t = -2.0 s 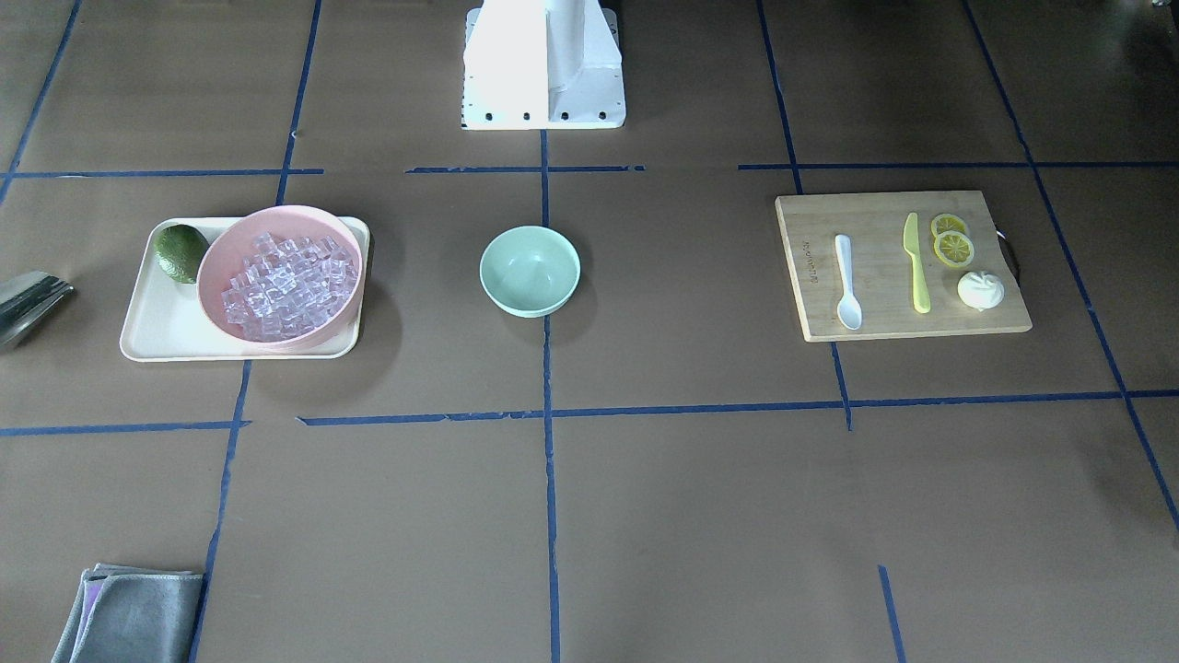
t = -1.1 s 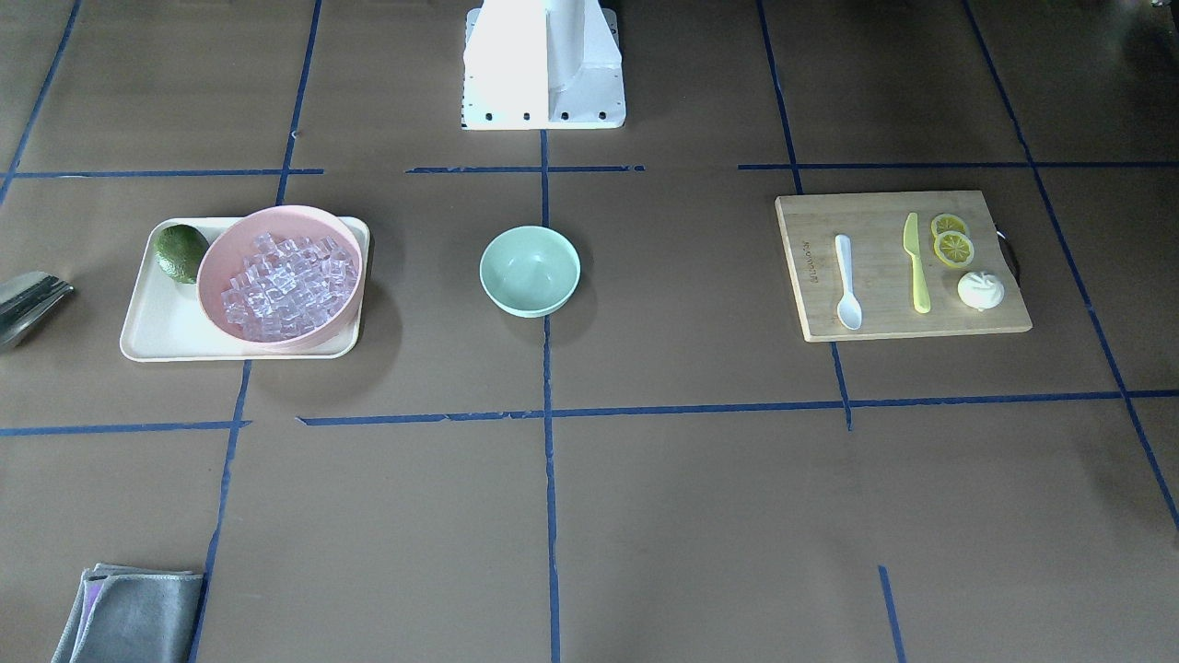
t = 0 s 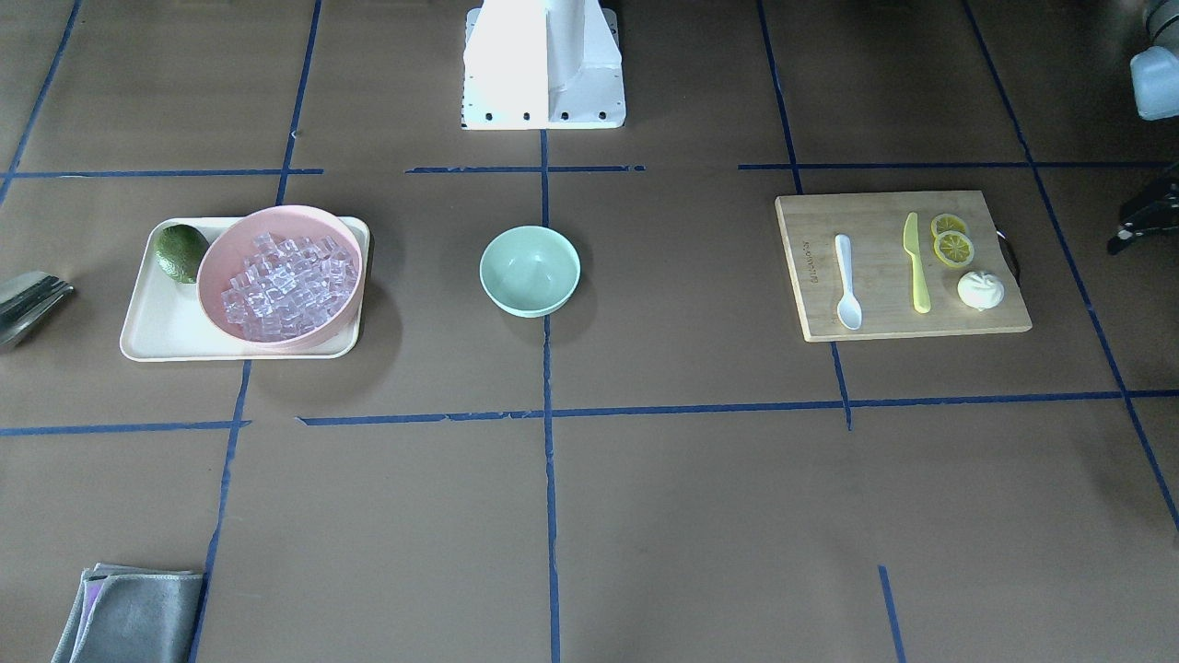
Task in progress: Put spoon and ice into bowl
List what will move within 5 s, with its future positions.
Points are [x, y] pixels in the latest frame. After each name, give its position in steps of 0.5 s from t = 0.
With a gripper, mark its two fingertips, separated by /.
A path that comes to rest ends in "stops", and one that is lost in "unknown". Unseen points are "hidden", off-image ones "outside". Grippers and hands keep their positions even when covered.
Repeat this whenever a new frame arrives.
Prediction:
white plastic spoon: [847, 284] [847, 284] [847, 284] [847, 284] [847, 284] [847, 284] [847, 284] [847, 284] [812, 282] [764, 280] [687, 263]
robot's left gripper: [1114, 294]/[1048, 267] [1004, 289]/[940, 276] [909, 280]/[848, 271] [878, 274]/[820, 264] [860, 278]/[818, 270] [856, 278]/[821, 271] [857, 277]/[823, 271] [847, 276]/[834, 273] [839, 274]/[827, 271] [763, 272]/[751, 267] [666, 245]/[654, 239]

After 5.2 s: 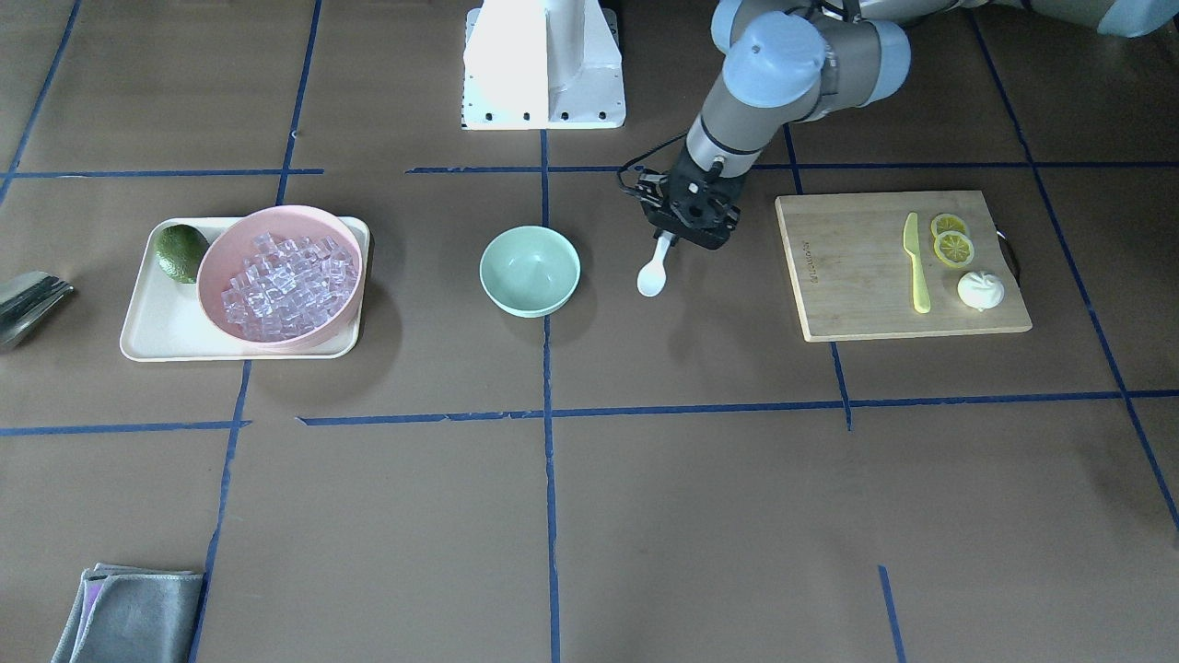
white plastic spoon: [658, 256] [608, 257] [558, 257] [532, 258] stops
robot's left gripper: [629, 230]/[617, 225] [549, 224]/[536, 220] [553, 230]/[511, 215] [633, 251]/[572, 231] [828, 266]/[760, 243] [1078, 241]/[1001, 224] outside outside stops
robot's right gripper: outside outside outside outside outside outside [105, 247]/[19, 260] [259, 256]/[178, 273] [304, 263]/[232, 285] [298, 260]/[240, 296] [293, 269]/[244, 303]

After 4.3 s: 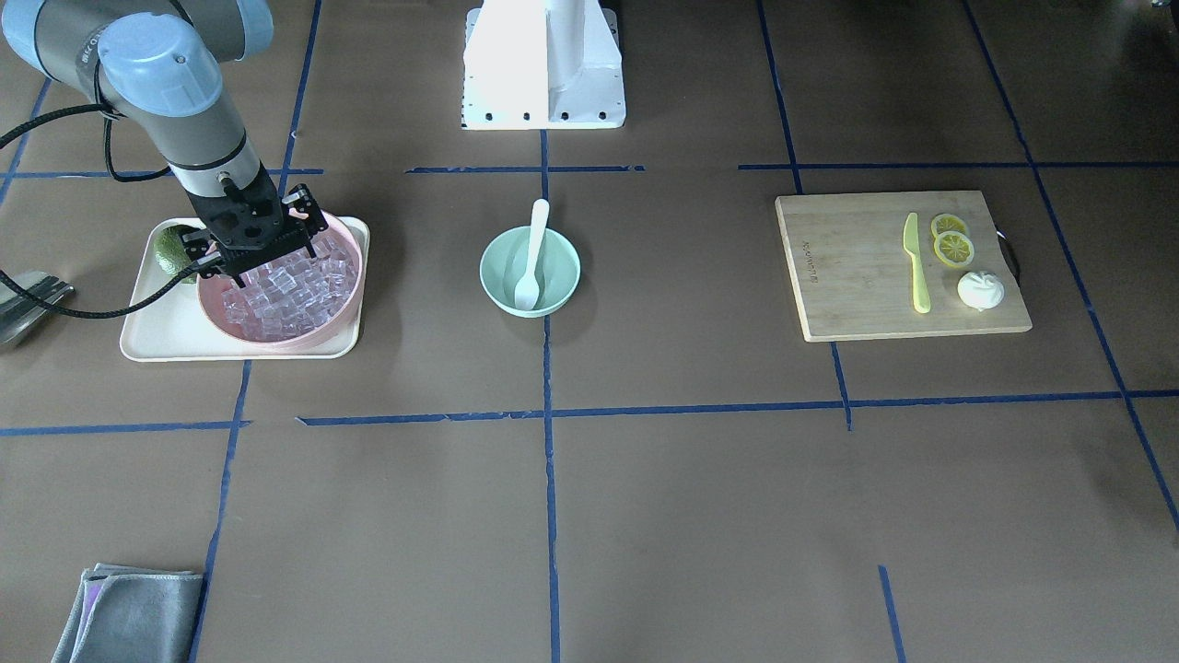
clear ice cube: [284, 285] [284, 285] [284, 285] [290, 282] [302, 276] [355, 268] [445, 259] [534, 251] [538, 262] [542, 273] [545, 282]
robot's right gripper: [301, 261]/[237, 293] [294, 265]/[244, 301] [291, 274]/[247, 305] [280, 287]/[264, 299] [283, 282]/[265, 293] [378, 257]/[358, 260] [492, 243]/[473, 241] [548, 261]/[530, 257] [563, 268]/[515, 256] [554, 281]/[484, 271] [399, 336]/[318, 339]

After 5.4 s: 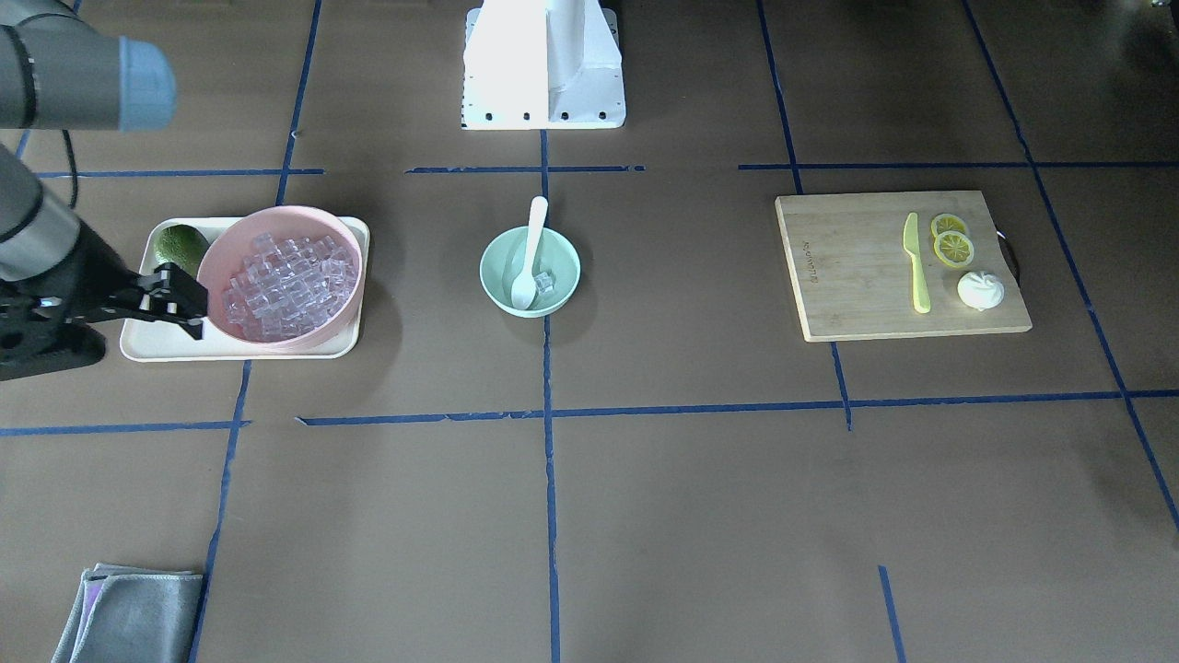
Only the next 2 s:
robot's right gripper: [188, 341]/[93, 358] outside outside outside outside

